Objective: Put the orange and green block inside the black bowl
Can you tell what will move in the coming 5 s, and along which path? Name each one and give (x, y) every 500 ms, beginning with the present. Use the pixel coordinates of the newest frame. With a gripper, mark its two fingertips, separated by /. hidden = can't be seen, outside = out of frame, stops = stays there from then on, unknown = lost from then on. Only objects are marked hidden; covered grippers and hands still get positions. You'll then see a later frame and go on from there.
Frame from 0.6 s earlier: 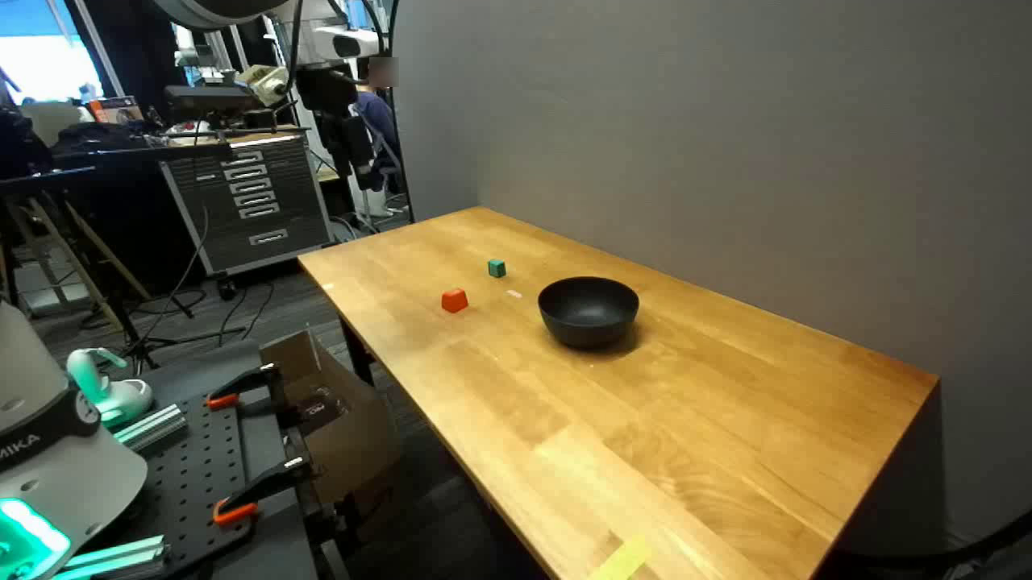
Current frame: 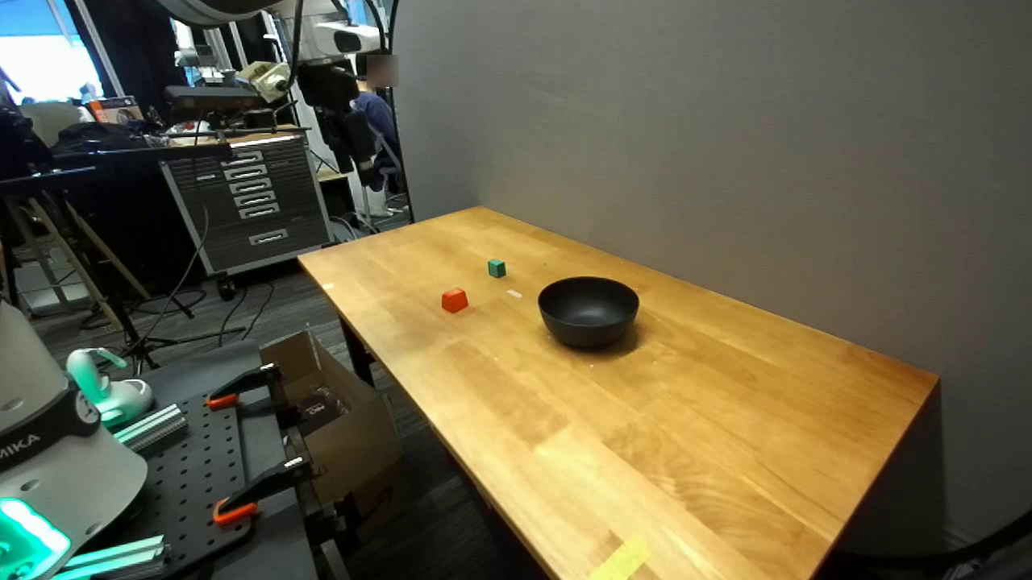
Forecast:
orange block: (455, 300) (455, 300) (455, 300) (455, 300) (455, 300) (472, 291) (516, 272) (560, 286) (601, 317) stops
gripper: (370, 183)/(349, 173) (423, 211)/(400, 201) (462, 266)/(437, 252) (468, 286)/(443, 271) (464, 304)/(440, 292) (471, 307)/(459, 303) (523, 257)/(511, 259) (546, 254)/(530, 259) (520, 251)/(501, 245) (512, 262)/(489, 251) (506, 276)/(483, 264)

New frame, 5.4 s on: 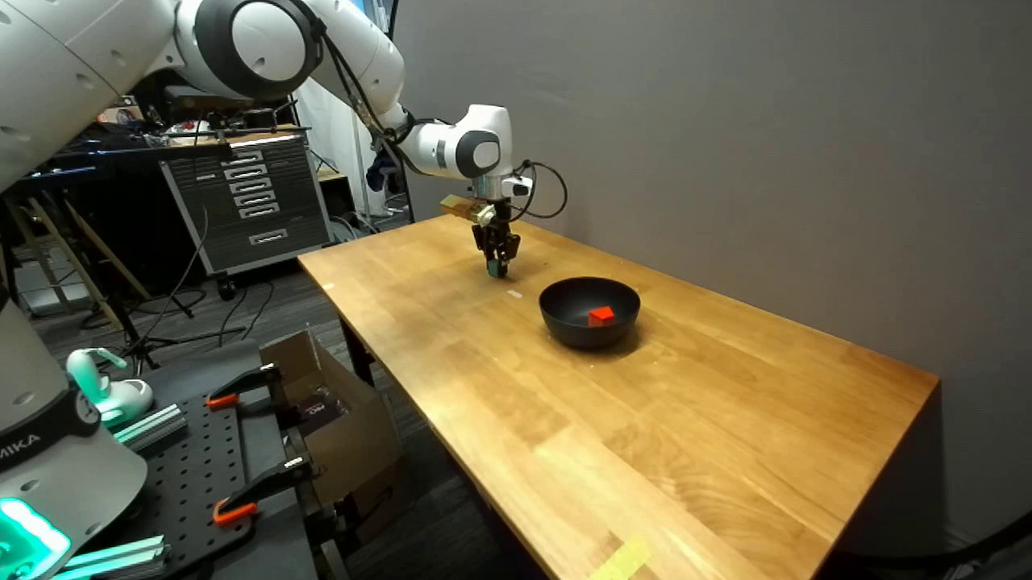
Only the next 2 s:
green block: (497, 267) (530, 255) (563, 242) hidden hidden
gripper: (503, 273)/(492, 268) (554, 246)/(543, 246) (571, 244)/(563, 246) (549, 250)/(537, 253) (496, 228)/(481, 222)

